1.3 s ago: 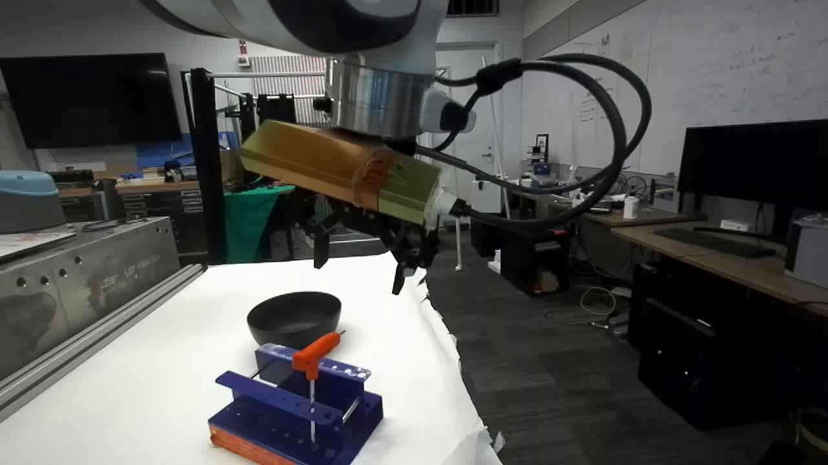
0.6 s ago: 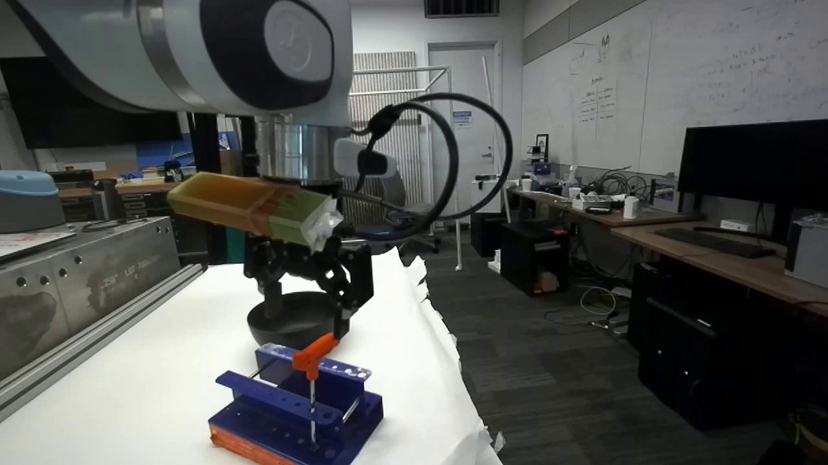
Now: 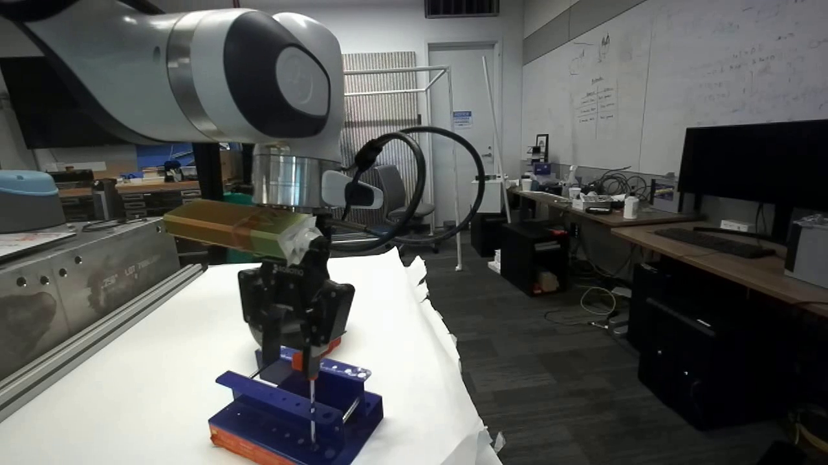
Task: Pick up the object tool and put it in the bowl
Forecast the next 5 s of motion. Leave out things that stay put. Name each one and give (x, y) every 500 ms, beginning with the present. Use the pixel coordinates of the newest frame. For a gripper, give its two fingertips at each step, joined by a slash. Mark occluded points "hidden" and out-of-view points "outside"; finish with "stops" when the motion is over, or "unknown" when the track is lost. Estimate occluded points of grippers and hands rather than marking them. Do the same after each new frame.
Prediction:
orange T-handle hex key: (314, 372) (319, 369) (313, 302) (315, 233) (316, 228) (311, 250) (312, 279) (311, 295) (295, 263) (282, 274) (277, 310)
black bowl: (294, 320) (294, 320) (294, 320) (294, 320) (294, 320) (294, 320) (286, 324) (278, 328) stops
gripper: (309, 376)/(269, 363) (316, 379)/(302, 374) (309, 315)/(294, 312) (311, 232)/(299, 227) (313, 243)/(304, 237) (297, 243)/(290, 235) (314, 311)/(307, 303) (315, 297)/(308, 290) (286, 280)/(278, 272) (279, 288)/(271, 279) (273, 329)/(265, 320)

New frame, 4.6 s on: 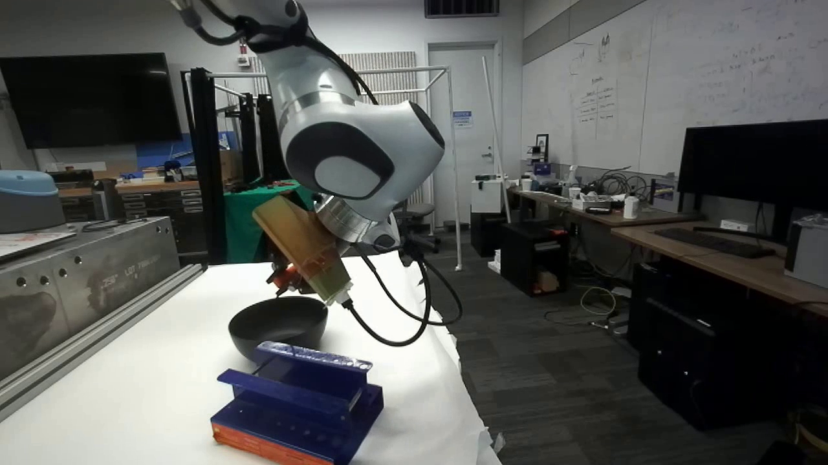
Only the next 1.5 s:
orange T-handle hex key: (281, 278) (276, 318) (290, 323) (300, 325)
gripper: (278, 295)/(271, 285) (271, 336)/(263, 327) (277, 337)/(259, 316) (312, 308)/(273, 274)

